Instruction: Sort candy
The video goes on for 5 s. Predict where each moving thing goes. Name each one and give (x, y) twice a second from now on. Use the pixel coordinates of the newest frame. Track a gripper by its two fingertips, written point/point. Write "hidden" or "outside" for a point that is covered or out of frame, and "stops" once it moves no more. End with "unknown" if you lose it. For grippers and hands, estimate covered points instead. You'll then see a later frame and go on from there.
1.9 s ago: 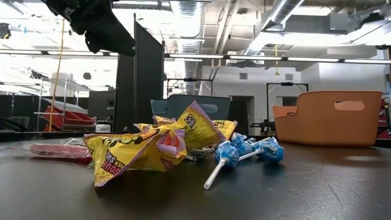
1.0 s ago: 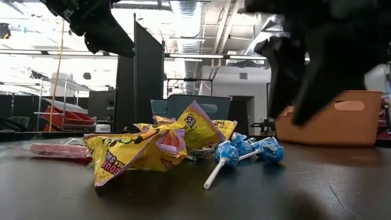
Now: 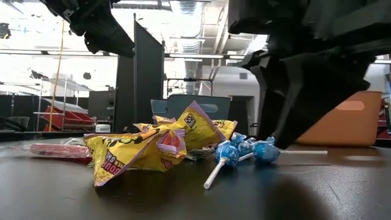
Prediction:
blue lollipop: (275, 152) (274, 153) (271, 128) (269, 102) (232, 38) hidden (299, 53) hidden hidden hidden hidden
robot's left gripper: (135, 54)/(134, 47) (135, 54)/(134, 47) (135, 54)/(134, 47) (135, 54)/(134, 47) (135, 54)/(134, 47) (135, 54)/(134, 47) (135, 54)/(134, 46) (135, 54)/(134, 47) (118, 100)/(111, 97) (79, 120)/(53, 117) (74, 162)/(48, 169)
robot's right gripper: (278, 148)/(261, 139) (280, 166)/(264, 156) (273, 170)/(272, 169) (272, 106)/(272, 105) outside (255, 28)/(255, 28) (308, 66)/(309, 66) (305, 80)/(316, 76) (261, 39)/(267, 44) (265, 15)/(270, 23) (265, 15)/(270, 23)

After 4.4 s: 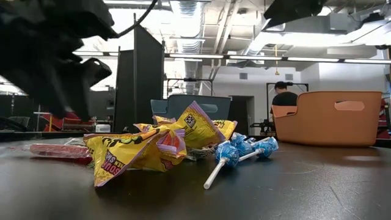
red wrapped candy stick: (62, 151) (57, 147) (53, 142) (48, 138) (76, 12) (175, 35) hidden hidden hidden hidden hidden
yellow candy bag: (133, 154) (134, 154) (136, 154) (137, 155) (159, 157) stops
robot's left gripper: (85, 120)/(63, 117) (74, 159)/(47, 166) (66, 156)/(51, 159) (62, 143)/(59, 143) outside (181, 33)/(181, 33) (187, 72)/(188, 71) (188, 72)/(195, 64) (146, 61)/(140, 50) (106, 138)/(92, 140) (94, 156)/(83, 158)

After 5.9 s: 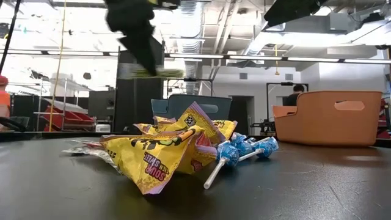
green wrapped candy stick: (150, 73) (182, 78) hidden hidden hidden hidden hidden hidden hidden hidden hidden
yellow candy bag: (159, 157) (159, 157) (159, 157) (159, 157) (159, 157) (158, 139) (157, 93) (156, 46) hidden hidden hidden
robot's left gripper: (155, 76)/(155, 77) (190, 77)/(190, 78) (182, 84)/(189, 88) (182, 68)/(184, 69) (161, 51)/(162, 52) (137, 35)/(138, 39) (137, 33)/(139, 37) (142, 24)/(146, 26) outside outside outside
robot's right gripper: (264, 19)/(269, 25) (264, 19)/(268, 25) (267, 16)/(270, 22) (272, 13)/(272, 22) (240, 9)/(224, 22) (199, 91)/(170, 86) (184, 172)/(170, 154) (173, 64)/(172, 64) outside outside outside

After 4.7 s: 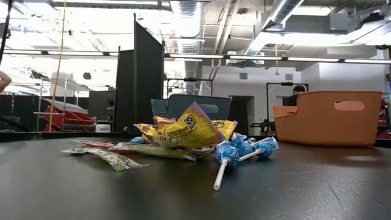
yellow candy bag: (192, 130) (192, 130) (192, 130) (192, 130) (192, 130) (192, 130) (190, 133) (180, 83) hidden hidden hidden
robot's right gripper: outside outside outside outside outside/(332, 16) (224, 66)/(216, 68) (191, 135)/(190, 126) (185, 89)/(185, 89) outside outside outside

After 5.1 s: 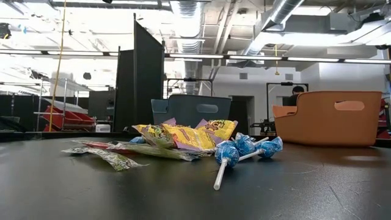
blue lollipop: (225, 161) (225, 161) (225, 161) (225, 161) (225, 161) (225, 161) (209, 159) (201, 159) (191, 150) (188, 24) hidden
robot's left gripper: outside outside outside outside outside outside outside outside outside stops
robot's right gripper: outside outside outside outside/(383, 21) (298, 35)/(248, 39) (248, 162)/(212, 138) (232, 157)/(215, 147) (226, 180)/(210, 168) (213, 167)/(212, 167) (199, 34)/(199, 34) outside

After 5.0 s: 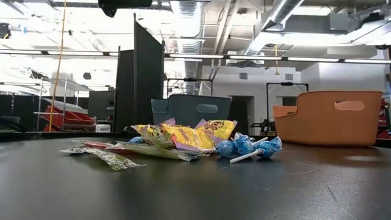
blue lollipop: hidden (254, 3) (286, 40) (304, 69) hidden hidden hidden hidden hidden hidden hidden
green wrapped candy stick: (106, 157) (106, 157) (106, 157) (106, 157) (106, 157) (106, 157) (110, 157) (125, 154) (126, 154) (130, 153) (133, 152)
robot's left gripper: (151, 0)/outside (151, 0)/outside (151, 0)/outside (148, 8)/outside (147, 10)/outside (122, 74)/(102, 68) (111, 125)/(70, 126) (122, 152)/(91, 160) (132, 143)/(103, 149) (126, 157)/(99, 162) (115, 160)/(107, 161)
robot's right gripper: outside outside (297, 44)/(297, 44) (318, 80)/(321, 78) (314, 87)/(328, 77) (288, 55)/(296, 49) (282, 45)/(290, 39) stops

